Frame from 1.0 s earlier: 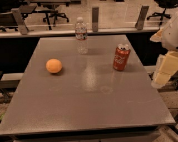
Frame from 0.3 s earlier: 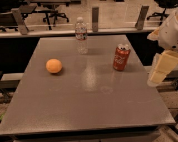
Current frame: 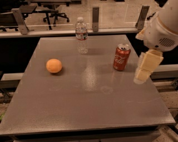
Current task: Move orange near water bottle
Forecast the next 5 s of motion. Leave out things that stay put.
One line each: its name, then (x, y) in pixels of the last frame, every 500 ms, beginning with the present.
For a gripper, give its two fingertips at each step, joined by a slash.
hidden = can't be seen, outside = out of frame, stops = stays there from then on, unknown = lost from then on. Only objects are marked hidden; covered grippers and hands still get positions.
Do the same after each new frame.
orange: (54, 66) (54, 66) (54, 66) (54, 66) (54, 66) (54, 66) (54, 66) (54, 65) (56, 63) (67, 58) (78, 53)
robot gripper: (138, 82)/(139, 72) (114, 78)/(116, 69) (95, 77)/(98, 67) (80, 78)/(83, 67) (68, 78)/(72, 67) (59, 78)/(63, 67) (56, 77)/(60, 66) (54, 75)/(57, 66) (55, 74)/(58, 64) (65, 68)/(68, 60) (76, 62)/(78, 55)

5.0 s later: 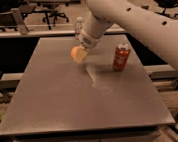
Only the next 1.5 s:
orange: (78, 53) (87, 51) (87, 52) (88, 53)
robot gripper: (76, 62)/(78, 55) (85, 60)/(86, 52) (85, 60)/(86, 53) (86, 62)/(87, 55)

